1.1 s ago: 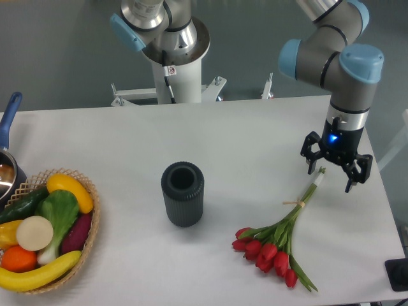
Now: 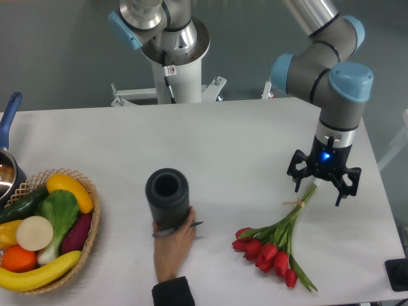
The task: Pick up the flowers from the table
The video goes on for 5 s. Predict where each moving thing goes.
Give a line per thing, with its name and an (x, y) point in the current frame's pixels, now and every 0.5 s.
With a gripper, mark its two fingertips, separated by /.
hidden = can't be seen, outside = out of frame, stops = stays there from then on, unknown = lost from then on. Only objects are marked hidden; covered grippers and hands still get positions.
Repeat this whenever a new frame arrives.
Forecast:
bouquet of red tulips: (280, 239) (280, 239) (280, 239) (280, 239) (280, 239) (280, 239) (280, 239) (281, 239) (286, 241) (298, 240) (309, 231)
gripper: (335, 203)/(298, 191) (337, 224)/(300, 211) (323, 230)/(288, 215) (313, 222)/(281, 206) (305, 228)/(275, 211) (304, 228)/(275, 210) (299, 227)/(280, 215) (296, 225)/(285, 219) (299, 226)/(292, 222) (313, 225)/(304, 222) (315, 218)/(304, 215)

